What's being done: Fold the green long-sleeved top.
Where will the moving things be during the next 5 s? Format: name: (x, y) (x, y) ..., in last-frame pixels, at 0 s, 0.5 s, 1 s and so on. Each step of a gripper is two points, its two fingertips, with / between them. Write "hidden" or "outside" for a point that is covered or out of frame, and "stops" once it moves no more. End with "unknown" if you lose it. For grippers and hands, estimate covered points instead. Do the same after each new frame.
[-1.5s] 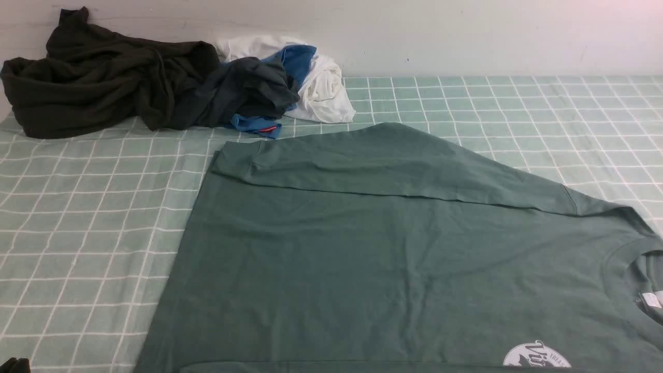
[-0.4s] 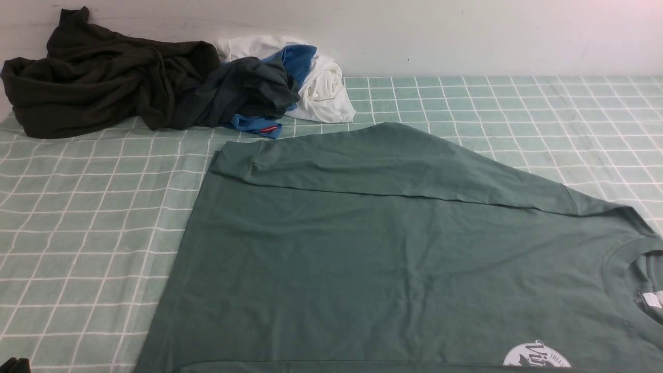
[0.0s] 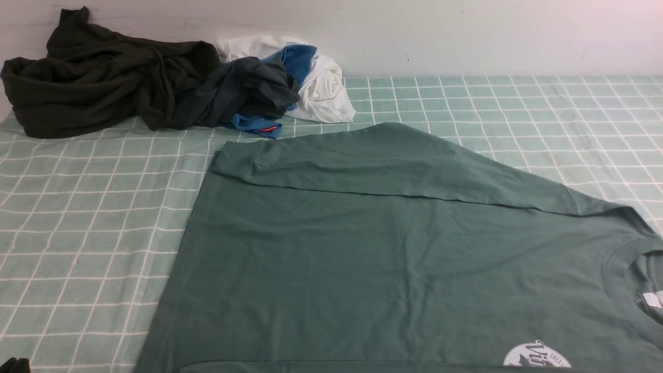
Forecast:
robot's left gripper: (22, 368)/(23, 368) (39, 369)/(39, 369) (85, 358)/(85, 358) (68, 339)/(68, 339) (88, 361)/(101, 371) (178, 371)/outside (197, 352)/(199, 354) (229, 228)/(231, 230) (207, 224)/(224, 236) (204, 160)/(233, 166) (225, 163)/(250, 169)
robot's right gripper: outside outside outside outside outside outside outside (641, 359)/(641, 359) (641, 363)/(641, 363) (593, 286)/(593, 286) (558, 263)/(558, 263)

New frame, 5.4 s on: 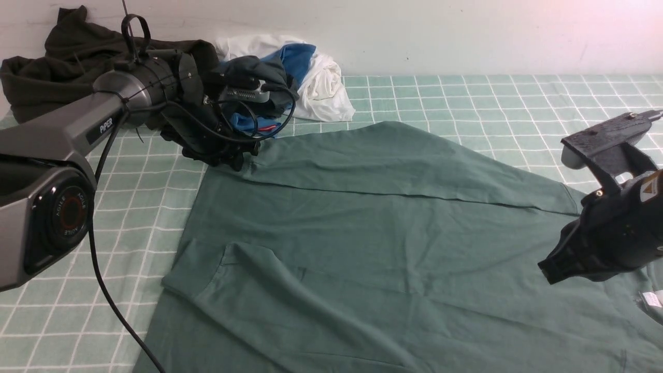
green long-sleeved top: (404, 270) (404, 270) (403, 276) (402, 281) (402, 284) (402, 284) (402, 284) (402, 284) (402, 284) (398, 286) (396, 287)
robot's left gripper: (230, 161)/(248, 165) (237, 163)/(239, 163) (221, 162)/(223, 163) (155, 308)/(158, 309) outside outside outside outside outside outside outside
robot's right gripper: (555, 268)/(555, 268) (555, 269)/(555, 269) (550, 261)/(550, 261) (539, 259)/(539, 259) (515, 363)/(515, 363) outside outside outside outside outside outside

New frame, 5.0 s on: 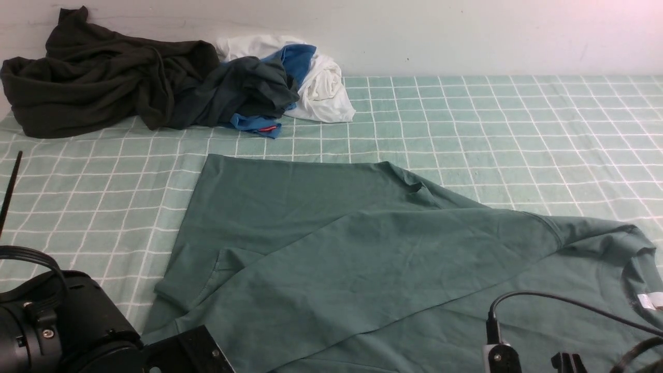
green long-sleeved top: (396, 287) (396, 287) (396, 285) (384, 246) (387, 231) (384, 225) stops
robot's left gripper: outside outside outside (177, 182)/(178, 183) (211, 160)/(212, 161) (200, 160)/(212, 169) (195, 142)/(218, 153) (215, 160)/(215, 160) (241, 220)/(241, 220) (234, 262)/(234, 262) (234, 261)/(234, 261)
robot's right gripper: outside outside outside (518, 198)/(518, 197) (482, 176)/(483, 174) (476, 173)/(488, 164) (409, 208)/(426, 198) (442, 143)/(461, 138) (495, 134)/(517, 128) (525, 281)/(543, 276) (652, 174)/outside

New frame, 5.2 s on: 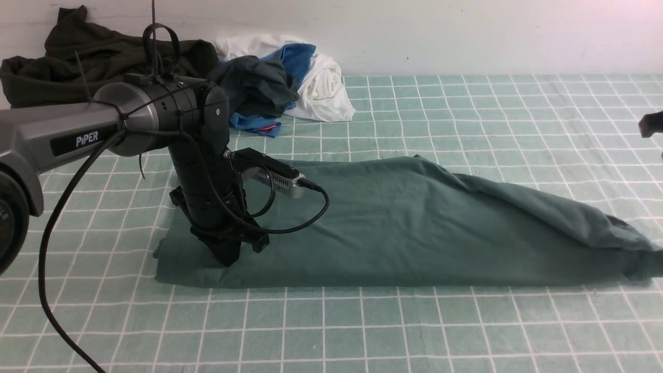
green long-sleeved top: (382, 227) (382, 227) (383, 227) (384, 227) (387, 225) (408, 216) (390, 219) (372, 222) (359, 224) stops
robot's left gripper: (235, 262)/(235, 262) (235, 261)/(235, 261) (235, 260)/(235, 260) (236, 259)/(236, 259) (235, 259)/(235, 259) (209, 182)/(209, 182) (119, 105)/(119, 105) outside outside outside outside
robot's right gripper: outside (551, 275)/(569, 271) (642, 215)/outside (624, 253)/outside (602, 258)/(624, 260) outside (453, 71)/(457, 69) (277, 192)/(280, 190) (258, 143)/(287, 133) (412, 135)/(420, 130) (626, 185)/(626, 185)

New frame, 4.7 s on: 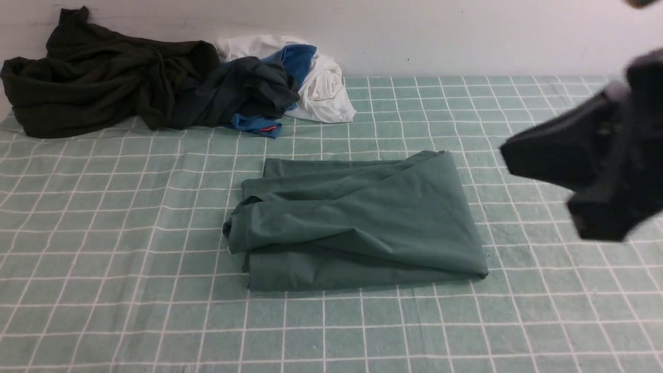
robot's left gripper: outside outside outside outside outside outside outside outside (8, 367)/(8, 367) stops
robot's right gripper: (508, 151)/(509, 150) outside outside outside outside stops

